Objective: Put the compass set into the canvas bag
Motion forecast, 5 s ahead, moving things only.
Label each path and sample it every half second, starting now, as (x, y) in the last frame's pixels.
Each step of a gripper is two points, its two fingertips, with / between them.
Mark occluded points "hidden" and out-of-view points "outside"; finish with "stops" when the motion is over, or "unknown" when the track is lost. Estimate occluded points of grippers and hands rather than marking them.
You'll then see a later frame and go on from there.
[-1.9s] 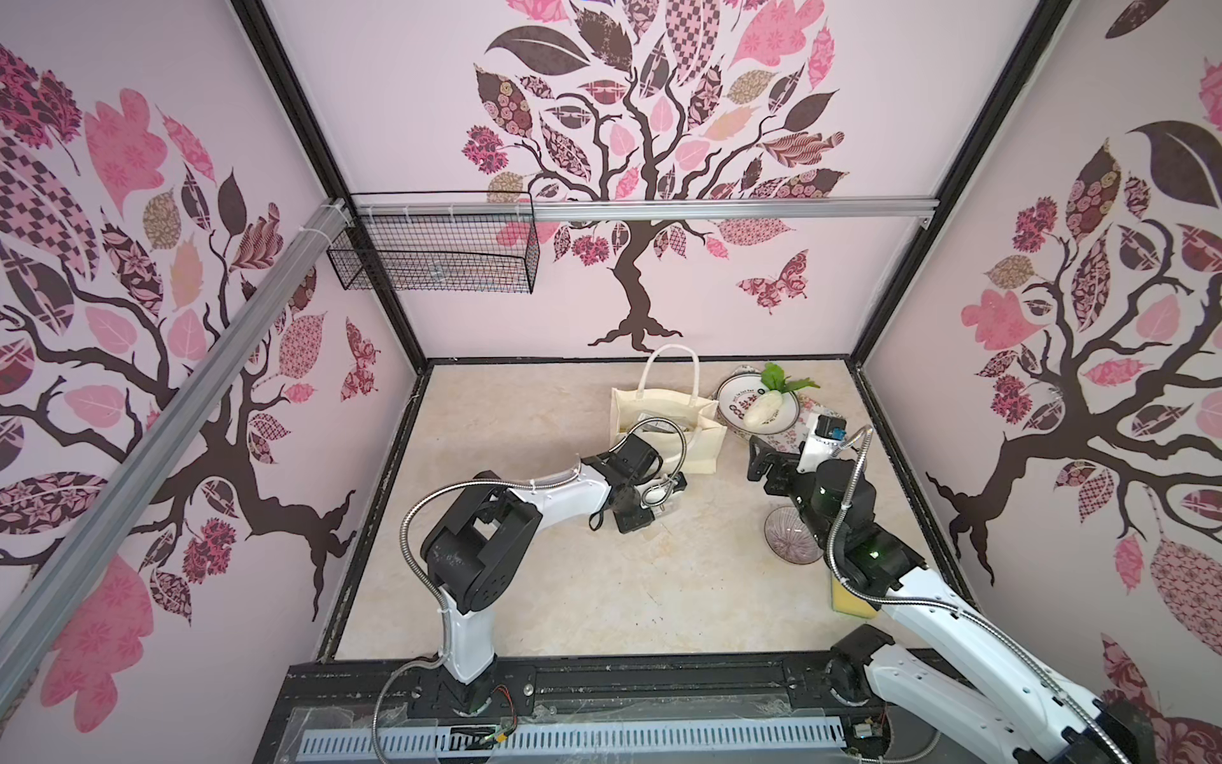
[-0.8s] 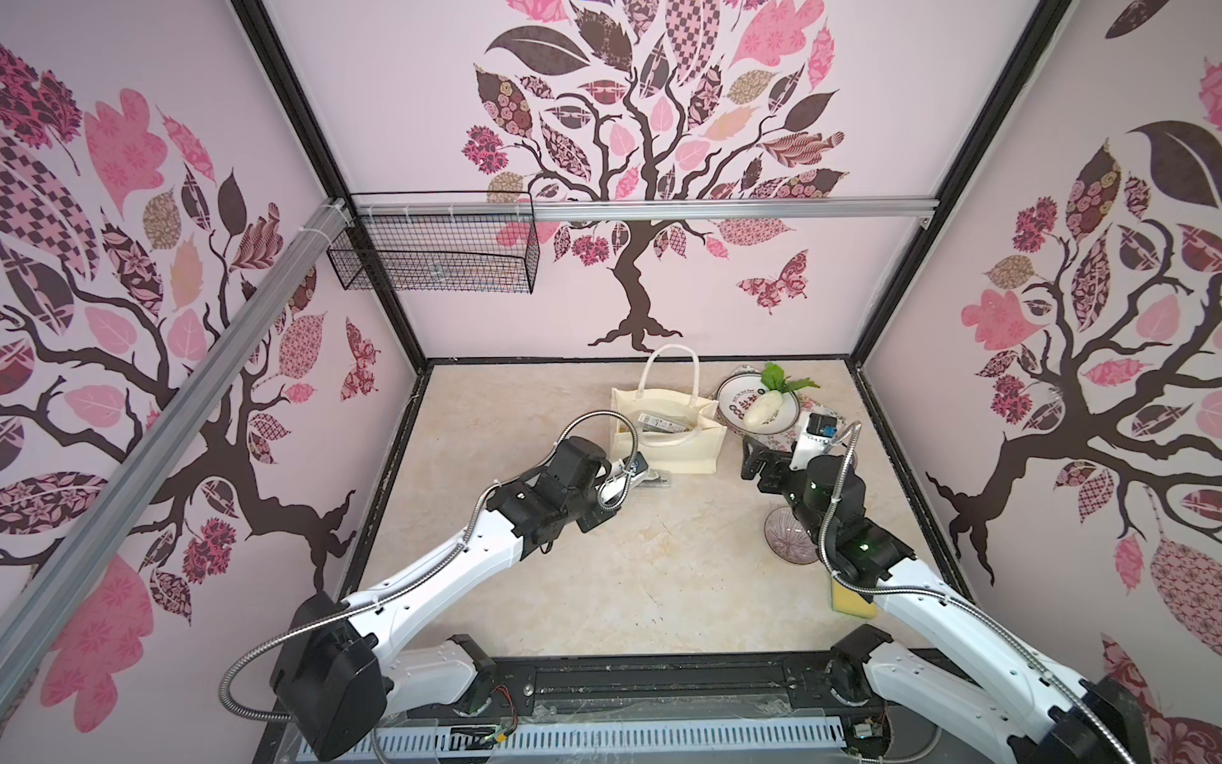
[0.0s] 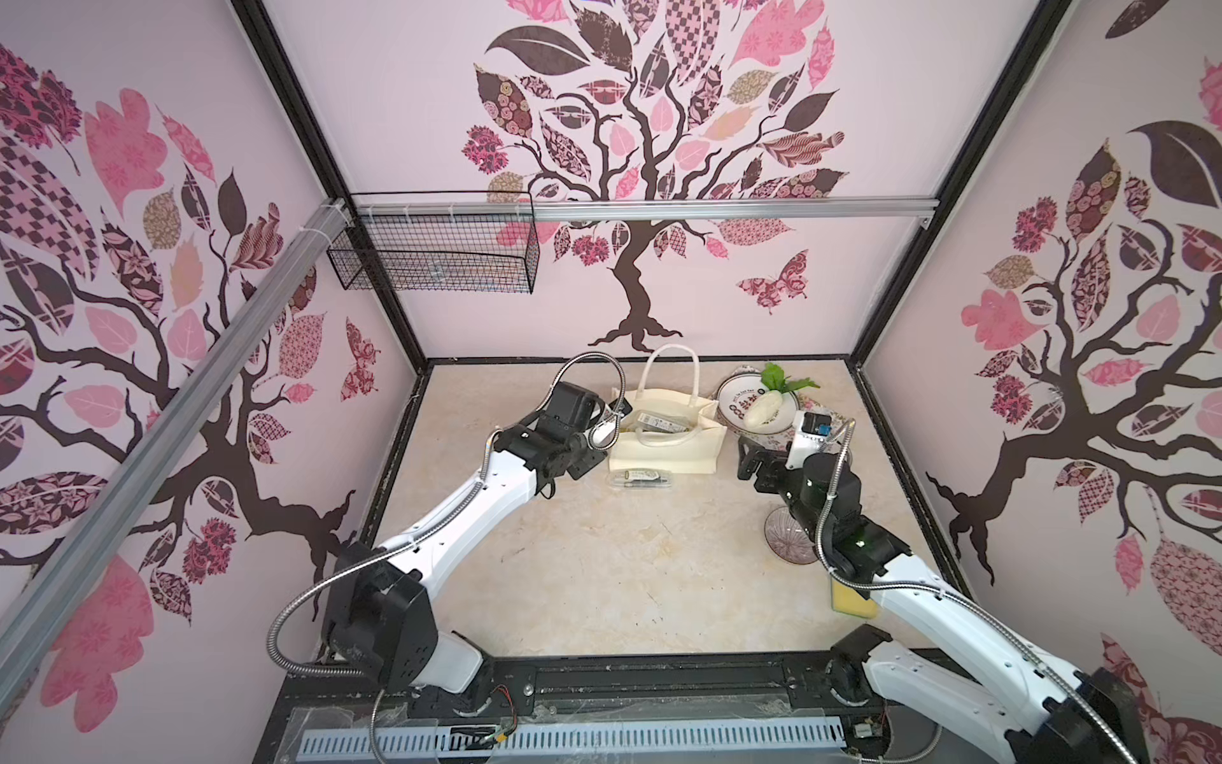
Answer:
left gripper: (590, 437)/(605, 449) (533, 447)/(556, 453) (523, 472)/(550, 478) (523, 469)/(549, 474) (523, 467)/(548, 471) (520, 468)/(546, 471) (516, 476)/(540, 476) (523, 474)/(542, 474) (560, 433)/(578, 437) (609, 407)/(624, 415) (649, 415)/(661, 424)

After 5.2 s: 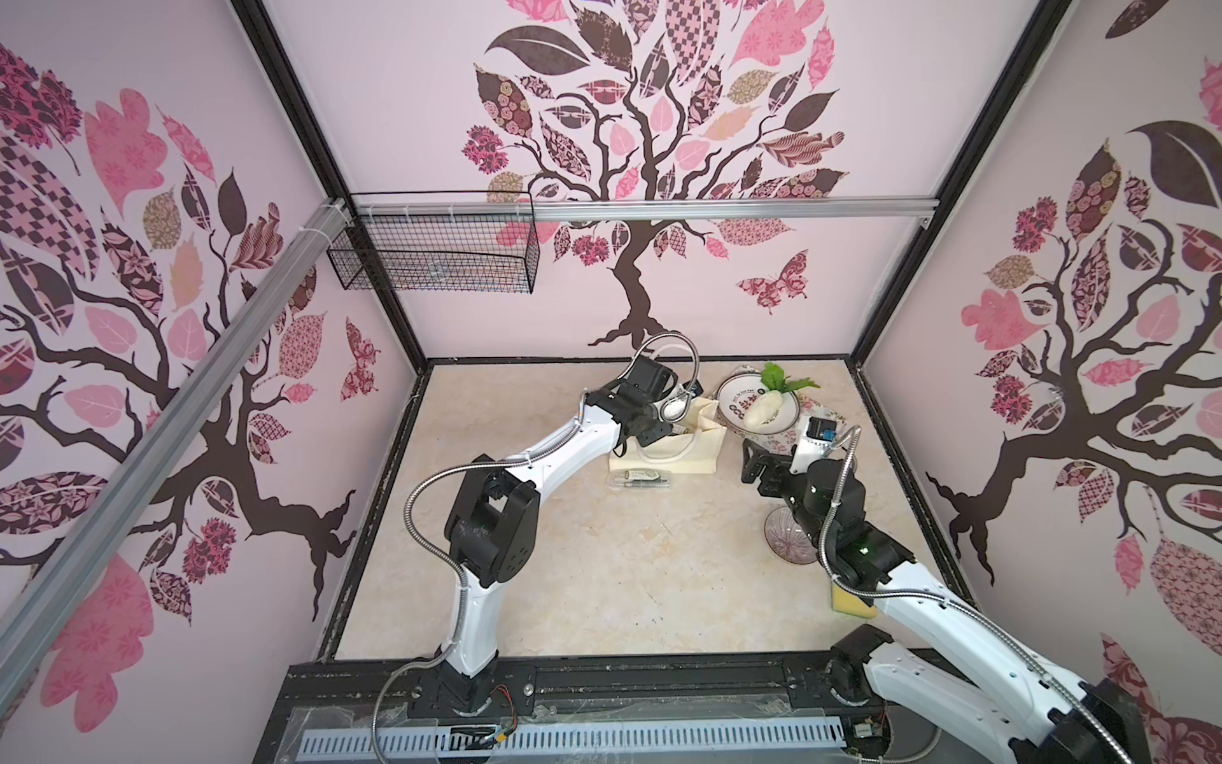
left gripper: (661, 424)/(672, 434) (664, 430)/(677, 440) (658, 416)/(673, 426) (649, 397)/(666, 407) (613, 413)/(626, 415) (575, 438)/(582, 428) (564, 457)/(569, 442) (563, 465)/(570, 449) stops
right gripper: (743, 478)/(747, 443) (744, 478)/(748, 443) (740, 479)/(743, 445) (735, 481)/(735, 447) (704, 492)/(706, 465) (668, 505)/(675, 487) (660, 516)/(666, 499) (653, 505)/(659, 488) (645, 497)/(649, 478) (640, 497)/(642, 476) (640, 500)/(640, 483)

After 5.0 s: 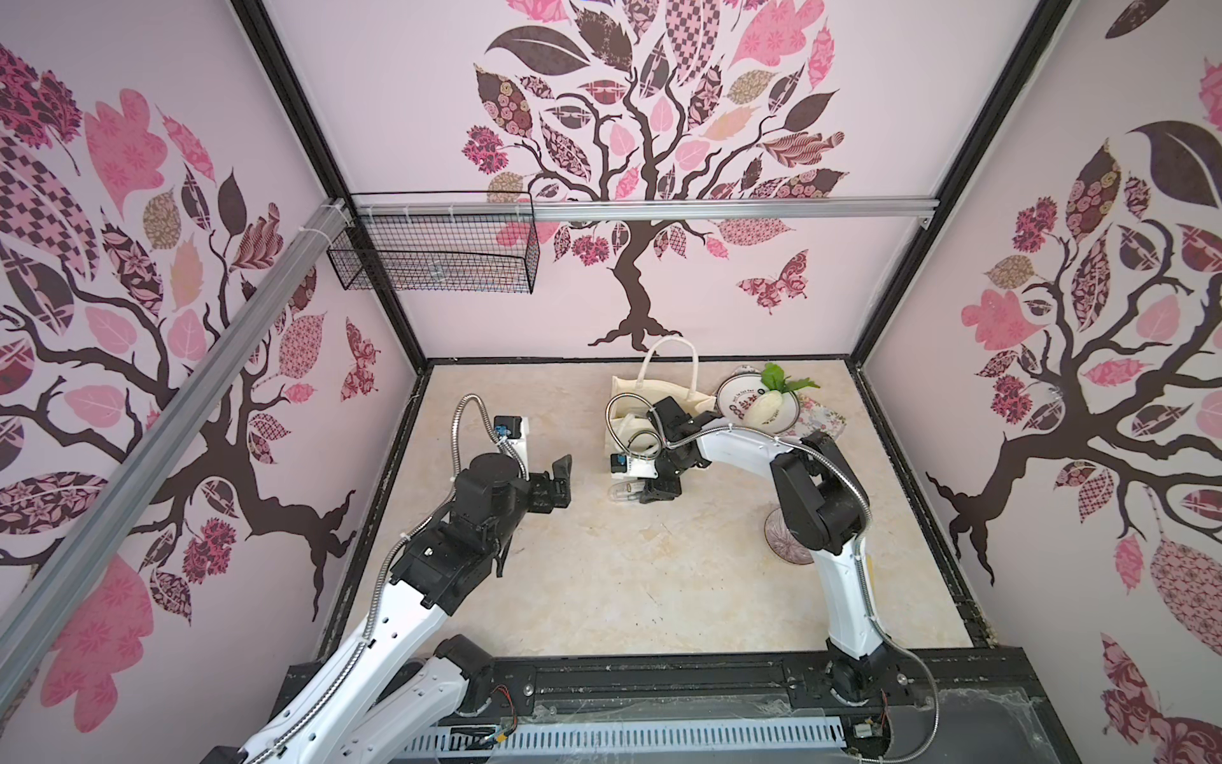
clear compass set case 2: (642, 491) (640, 506) (619, 469) (608, 429) (623, 423) (638, 418) (648, 414) stops
left gripper: (561, 470)/(569, 456) (561, 470)/(569, 456) (558, 469)/(565, 455) (556, 468)/(563, 455) (556, 469)/(563, 455) (556, 469)/(563, 456) (538, 467)/(558, 456) (494, 459)/(546, 455) (457, 462)/(530, 462) (456, 460)/(522, 459) (445, 459)/(505, 452)
right gripper: (640, 500)/(640, 483) (640, 516)/(640, 499) (621, 481)/(623, 462) (607, 445)/(611, 423) (618, 437)/(623, 417) (628, 429)/(635, 411) (648, 423)/(651, 403) (682, 420)/(676, 392) (731, 446)/(725, 414) (772, 482)/(776, 454) (775, 470)/(783, 443)

